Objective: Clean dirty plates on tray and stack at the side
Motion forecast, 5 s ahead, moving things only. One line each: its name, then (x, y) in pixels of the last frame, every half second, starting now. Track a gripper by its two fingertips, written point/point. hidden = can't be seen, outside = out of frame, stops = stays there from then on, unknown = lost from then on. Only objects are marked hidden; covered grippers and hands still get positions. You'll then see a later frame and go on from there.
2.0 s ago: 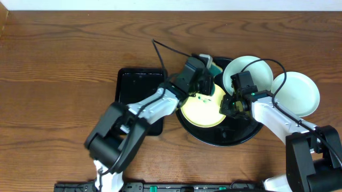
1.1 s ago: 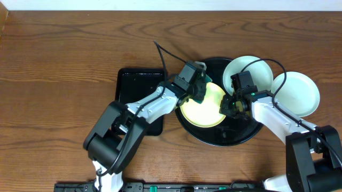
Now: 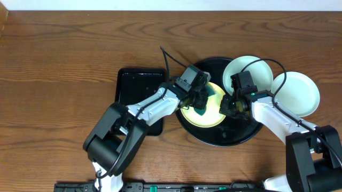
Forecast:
green and yellow sponge: (204, 99) (209, 93) (197, 95) (178, 86) (156, 90) (142, 97) (142, 100) stops
yellow plate: (204, 105) (204, 105) (203, 105) (203, 105) (202, 104) (204, 104) (207, 105) (209, 101) (216, 89) (227, 79) (224, 76)
robot's left gripper: (205, 97)/(206, 97) (207, 91)/(208, 92) (197, 96)/(198, 97) (180, 82)/(182, 82) (142, 83)/(144, 83) (137, 97)/(145, 96) (134, 99)/(148, 98) (133, 100)/(148, 99) (135, 100)/(146, 100) (140, 99)/(141, 99) (133, 101)/(148, 101)
robot's right gripper: (225, 110)/(225, 110) (225, 110)/(225, 110) (224, 109)/(225, 110) (224, 109)/(225, 110) (224, 109)/(224, 109) (226, 108)/(226, 108) (232, 101)/(232, 101) (231, 101)/(231, 101) (240, 85)/(240, 85) (253, 72)/(253, 72) (245, 67)/(245, 67)

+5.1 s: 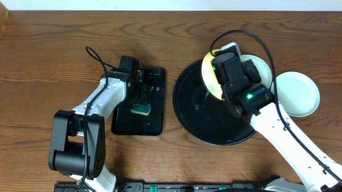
green and yellow sponge: (142, 101) (142, 102) (142, 102) (143, 102) (142, 103) (141, 105) (141, 107) (141, 109) (143, 107) (141, 105) (141, 105)
robot's left gripper: (133, 102)/(148, 101) (135, 100)/(146, 100) (135, 88)/(150, 88) (137, 90)/(147, 89) (142, 91)/(144, 91) (134, 93)/(145, 92) (132, 103)/(143, 102) (134, 107)/(146, 105) (141, 104)/(143, 104) (134, 103)/(147, 101) (134, 103)/(147, 101)

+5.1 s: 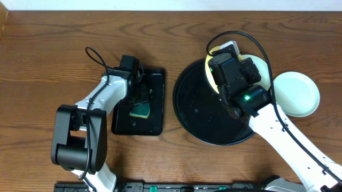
yellow plate: (226, 71) (227, 70) (231, 63) (233, 64) (250, 69) (279, 81) (301, 92) (297, 95) stops
pale blue plate: (247, 77) (247, 77) (247, 77) (247, 77) (247, 77) (247, 77) (247, 77) (247, 77) (247, 77) (245, 78) (237, 82)
robot's right gripper: (245, 63)/(245, 63) (245, 60)/(245, 60) (247, 55)/(247, 55) (247, 58)/(247, 58) (280, 71)/(280, 71) (324, 91)/(324, 91) (328, 103)/(329, 104) (305, 80)/(317, 91) (278, 75)/(289, 79) (267, 81)/(268, 81) (261, 83)/(261, 83)

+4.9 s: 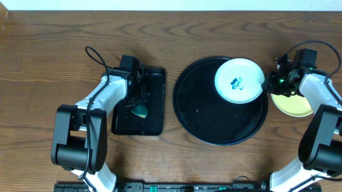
green and yellow sponge: (140, 105) (140, 105) (139, 106) (139, 105) (139, 92) (140, 87) (139, 76) (138, 65) (137, 59) (141, 81) (139, 100)
pale blue plate: (239, 81) (226, 87) (216, 92) stops
robot's left gripper: (138, 102)/(140, 101) (136, 102)/(142, 101) (133, 103)/(144, 102) (138, 103)/(139, 102) (137, 88)/(138, 88) (137, 83)/(139, 83) (135, 59)/(136, 59) (134, 58)/(136, 58) (134, 59)/(136, 59) (137, 80)/(138, 80) (138, 97)/(140, 97)
robot's right gripper: (262, 85)/(262, 85) (249, 89)/(249, 89) (239, 92)/(239, 92) stops

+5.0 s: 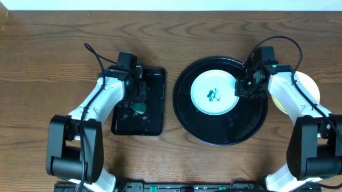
green and yellow sponge: (139, 100) (171, 86) (198, 93) (207, 98) (202, 90) (203, 91) (207, 91) (211, 83) (205, 88) (203, 93) (206, 91)
pale blue plate: (215, 92) (206, 97) (205, 99) (205, 99) (204, 99) (204, 99) stops
robot's left gripper: (138, 97)/(140, 97) (168, 78)/(169, 78) (201, 90)/(202, 91) (206, 96)/(208, 96) (192, 92)/(193, 92) (209, 80)/(210, 80) (200, 95)/(202, 95) (204, 76)/(206, 77) (207, 86)/(209, 87) (197, 90)/(199, 91) (207, 82)/(208, 83)
robot's right gripper: (238, 92)/(238, 92) (228, 98)/(228, 98) (227, 101)/(227, 101) stops

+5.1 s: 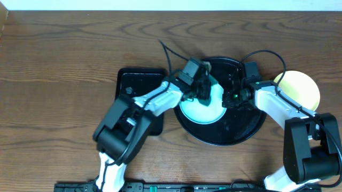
green and yellow sponge: (207, 90) (198, 101) (176, 87) (148, 88) (141, 92) (141, 92) (139, 93) (140, 94) (140, 95) (140, 97) (139, 100)
pale blue plate: (203, 101) (203, 102) (203, 102) (201, 102) (201, 98) (207, 90) (229, 92) (232, 83) (234, 75) (236, 69) (237, 70)
robot's left gripper: (207, 88)/(208, 89) (199, 99)/(201, 99) (173, 80)/(175, 80) (143, 87)/(145, 87) (139, 89)/(142, 89) (139, 89)/(142, 89) (138, 91)/(141, 90) (138, 91)/(141, 91) (138, 90)/(141, 90) (134, 94)/(147, 93) (131, 102)/(146, 102)
robot's right gripper: (225, 103)/(225, 103) (225, 103)/(226, 103) (222, 103)/(226, 104) (222, 102)/(222, 102) (222, 99)/(222, 99) (230, 91)/(230, 91) (254, 90)/(254, 90) (261, 76)/(261, 76) (259, 65)/(259, 65) (255, 62)/(255, 62) (255, 62)/(255, 62)

